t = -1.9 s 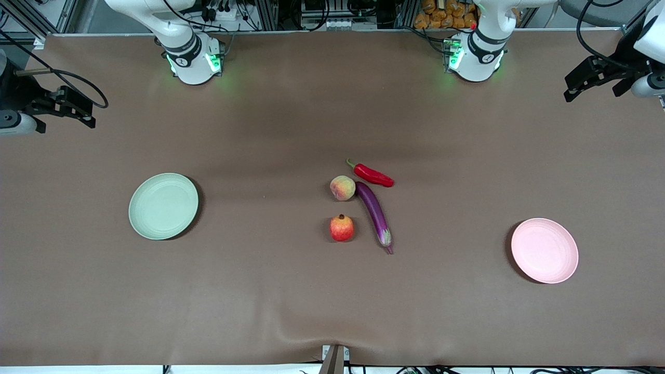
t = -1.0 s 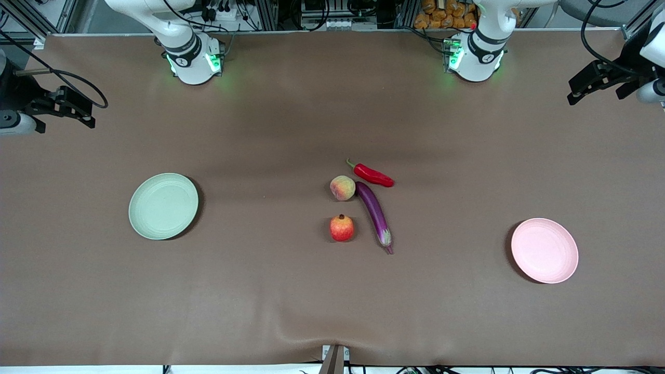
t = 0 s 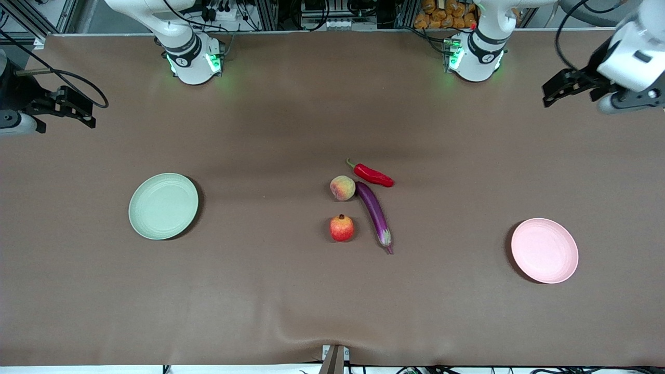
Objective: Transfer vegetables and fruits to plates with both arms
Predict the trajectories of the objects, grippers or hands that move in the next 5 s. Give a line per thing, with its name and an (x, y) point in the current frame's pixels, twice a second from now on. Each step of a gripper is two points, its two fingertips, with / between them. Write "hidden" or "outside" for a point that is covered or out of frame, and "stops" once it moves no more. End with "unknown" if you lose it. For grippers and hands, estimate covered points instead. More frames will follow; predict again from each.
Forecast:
red chili pepper: (372, 175) (372, 175) (372, 175) (372, 175) (372, 175) (372, 174) (412, 190) (463, 203) (514, 214) (535, 225) (534, 231)
robot's left gripper: (546, 104)/(589, 98) (490, 138)/(524, 125) (416, 171)/(434, 149) (387, 178)/(394, 154) (378, 184)/(382, 160) (378, 182)/(381, 168) (408, 202)/(411, 193) (473, 216)/(479, 208) (516, 228)/(525, 223) (538, 244)/(551, 238) (537, 252)/(562, 240)
robot's right gripper: (47, 129)/(93, 124) (48, 129)/(94, 124) (48, 129)/(94, 124) (49, 129)/(95, 124) (51, 129)/(97, 124) (58, 132)/(103, 125) (73, 141)/(118, 133) (97, 155)/(142, 150) (141, 186)/(181, 180) (215, 223)/(248, 222) (281, 238)/(308, 240)

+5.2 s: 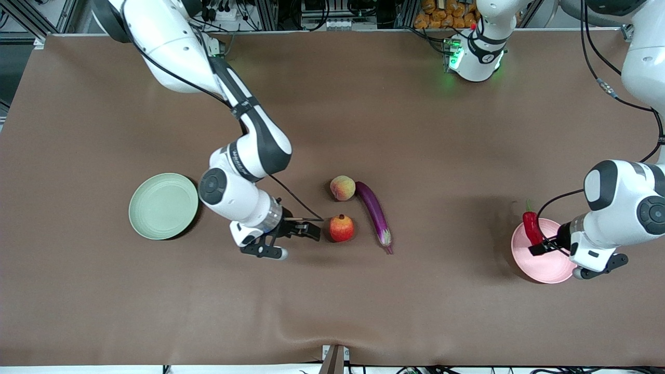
purple eggplant: (375, 214) (375, 214) (375, 214) (375, 214) (376, 215) (403, 218) (491, 214) (552, 224) (576, 242) (568, 255) (557, 254)
red pomegranate: (342, 229) (342, 229) (342, 229) (339, 230) (313, 229) (250, 220) (199, 204) (170, 197) (170, 190) (168, 184) (168, 183)
yellow-pink peach: (343, 188) (343, 188) (343, 188) (343, 188) (340, 189) (315, 204) (299, 224) stops
robot's left gripper: (532, 251)/(558, 240) (490, 238)/(514, 222) (417, 223)/(438, 203) (378, 228)/(397, 210) (374, 229)/(387, 215) (398, 235)/(406, 228) (499, 229)/(508, 224) (556, 234)/(567, 233) (571, 255)/(583, 256) (561, 269)/(573, 271) (549, 266)/(559, 267)
robot's right gripper: (291, 235)/(317, 238) (307, 233)/(332, 237) (323, 228)/(347, 235) (328, 229)/(348, 232) (302, 229)/(322, 234) (233, 223)/(255, 226) (186, 207)/(207, 206) (150, 201)/(169, 197) (156, 196)/(174, 192) (156, 197)/(180, 191) (212, 198)/(237, 199)

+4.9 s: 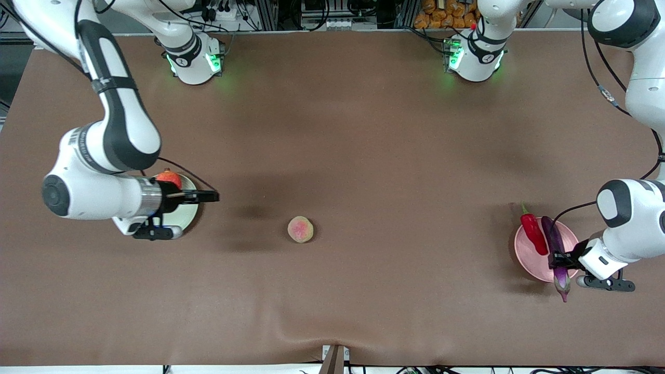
robot's left gripper: (550, 267)/(561, 268) (548, 265)/(557, 266) (546, 266)/(571, 268) (551, 255)/(582, 259) (571, 215)/(606, 216) (591, 163)/(636, 162) (597, 141)/(646, 138) (584, 138)/(634, 134) (570, 108)/(618, 104) (567, 117)/(613, 114) (567, 118)/(613, 115)
robot's right gripper: (194, 198)/(220, 197) (261, 210)/(285, 216) (298, 215)/(324, 217) (285, 225)/(313, 223) (292, 227)/(320, 222) (284, 234)/(311, 226) (279, 240)/(306, 231) (276, 243)/(302, 231) (278, 236)/(301, 227) (251, 239)/(276, 230) (178, 226)/(203, 215)

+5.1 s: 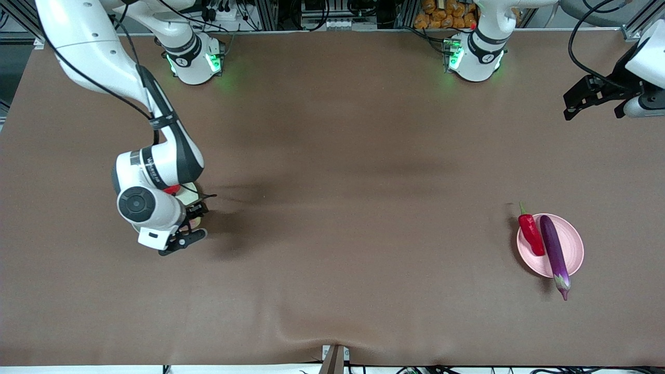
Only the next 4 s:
robot's right gripper: (174, 226)/(198, 214) (157, 223)/(178, 210) (155, 222)/(177, 207) (128, 230)/(153, 212) (81, 222)/(112, 201) (46, 160)/(85, 154) (44, 117)/(85, 112) (37, 112)/(82, 109) (30, 109)/(78, 106)

